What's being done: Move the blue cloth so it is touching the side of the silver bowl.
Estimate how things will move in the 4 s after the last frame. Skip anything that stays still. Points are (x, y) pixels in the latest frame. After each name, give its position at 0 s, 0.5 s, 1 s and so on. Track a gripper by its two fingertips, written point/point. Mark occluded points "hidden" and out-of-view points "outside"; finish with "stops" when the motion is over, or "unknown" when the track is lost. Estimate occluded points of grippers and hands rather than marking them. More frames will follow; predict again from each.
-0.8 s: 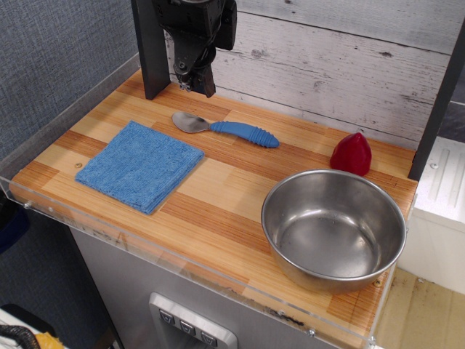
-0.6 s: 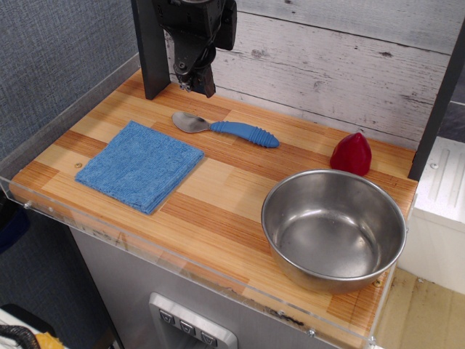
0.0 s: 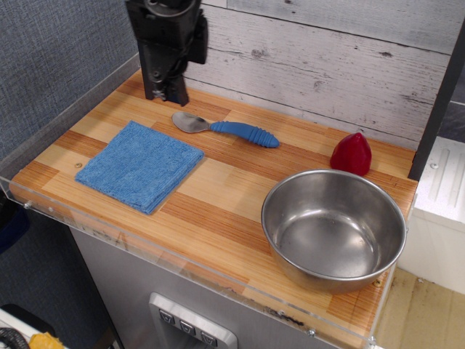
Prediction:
blue cloth: (139, 167) (139, 167) (139, 167) (139, 167) (139, 166) (149, 165) (196, 171) (240, 182) (250, 192)
black robot gripper: (180, 104)/(201, 63) (138, 132)/(159, 95) (127, 166)/(149, 129) (128, 184)/(149, 148) (128, 186)/(148, 153) (139, 185)/(158, 153) (185, 191)/(204, 158) (230, 201)/(252, 168) (242, 209)/(264, 174)

